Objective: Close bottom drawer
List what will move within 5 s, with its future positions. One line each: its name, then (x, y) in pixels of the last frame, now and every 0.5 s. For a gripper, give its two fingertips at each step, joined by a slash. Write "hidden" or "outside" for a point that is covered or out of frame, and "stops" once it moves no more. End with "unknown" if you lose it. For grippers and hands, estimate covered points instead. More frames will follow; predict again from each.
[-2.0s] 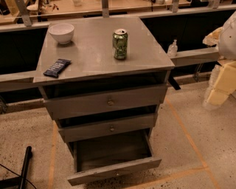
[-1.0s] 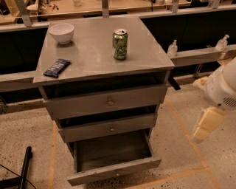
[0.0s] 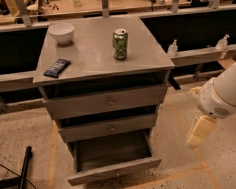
robot gripper: (190, 147)/(191, 90) (168, 152)/(168, 103) (156, 155)/(160, 110) (154, 157)/(156, 113) (140, 165)/(140, 126) (129, 173)/(126, 138) (127, 179)/(124, 144) (130, 181)/(128, 150) (133, 188)/(133, 163) (131, 188)/(132, 164) (131, 188)/(131, 168)

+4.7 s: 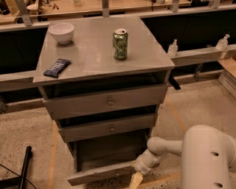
gray wooden drawer: (113, 155) (113, 155) (113, 155) (113, 155) (113, 155) (113, 155) (113, 155) (113, 154) (112, 152) (112, 150) (112, 149)
robot gripper: (131, 188)/(131, 164) (132, 188)/(131, 169) (132, 188)/(131, 173) (132, 185)/(132, 175) (131, 178)/(130, 175) (130, 177)/(130, 175) (130, 175)/(129, 173) (129, 173)/(129, 171) (128, 168)/(127, 166) (125, 165)/(125, 163) (122, 165)/(122, 163)

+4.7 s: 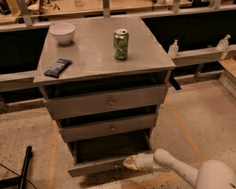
gray wooden drawer: (112, 149) (112, 149) (112, 149) (112, 148) (111, 148) (111, 147) (111, 146) stops
robot gripper: (124, 164)/(124, 162) (121, 165)/(121, 163) (118, 165)/(118, 164) (116, 165)/(116, 163) (117, 163)/(117, 161) (117, 161)/(117, 159) (117, 160)/(117, 158) (116, 158)/(117, 157) (117, 158)/(117, 156) (120, 160)/(120, 158) (122, 161)/(122, 159)

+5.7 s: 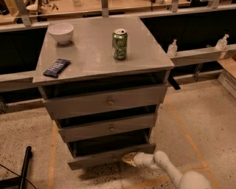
gray wooden drawer: (111, 145) (111, 144) (111, 144) (111, 142) (111, 141) (110, 141) (110, 141) (110, 140) stops
robot gripper: (122, 159)/(122, 158) (122, 159)/(122, 158) (122, 158)/(122, 157) (120, 157)/(120, 155) (119, 155)/(119, 153) (117, 154)/(118, 152) (117, 153)/(117, 152) (115, 152)/(116, 151) (115, 152)/(115, 150) stops

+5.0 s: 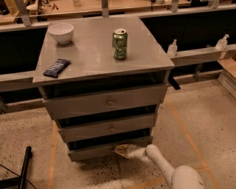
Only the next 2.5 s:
robot gripper: (114, 151)/(115, 149) (114, 150)/(114, 148) (113, 149)/(114, 147) (114, 150)/(114, 148) (120, 153)/(120, 151) (125, 155)/(125, 154)

